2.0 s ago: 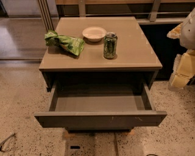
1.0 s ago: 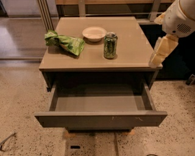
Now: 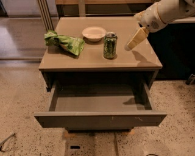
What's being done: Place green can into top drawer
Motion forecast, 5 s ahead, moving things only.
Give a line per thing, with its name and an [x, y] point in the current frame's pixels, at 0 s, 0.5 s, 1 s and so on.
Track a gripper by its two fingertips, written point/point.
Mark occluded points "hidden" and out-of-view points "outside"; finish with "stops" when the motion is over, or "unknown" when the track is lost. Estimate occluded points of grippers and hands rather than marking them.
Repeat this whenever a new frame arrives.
green soda can: [110, 46] [110, 46] [110, 46] [110, 46] [110, 46] [110, 46] [110, 46] [110, 45] [109, 44] [110, 48] [110, 51]
robot gripper with yellow fingers: [127, 49]/[134, 16] [126, 49]/[134, 18] [123, 51]/[131, 23] [117, 50]/[123, 23] [114, 50]/[118, 24] [112, 51]/[115, 26] [109, 52]/[112, 30] [107, 49]/[109, 37] [106, 48]/[109, 37] [107, 52]/[109, 40] [107, 56]/[109, 43]

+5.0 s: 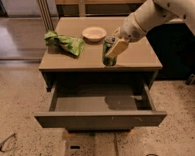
green soda can: [110, 51] [112, 57] [113, 62] [113, 77] [111, 90] [112, 90] [112, 92] [110, 95] [109, 96] stops
robot gripper with yellow fingers: [107, 56]/[109, 43] [109, 62]/[111, 49] [109, 67]/[112, 54] [109, 83]/[111, 70] [108, 96]/[110, 83] [108, 96]/[110, 83] [108, 99]/[110, 85] [107, 101]/[109, 88] [106, 101]/[108, 89] stops

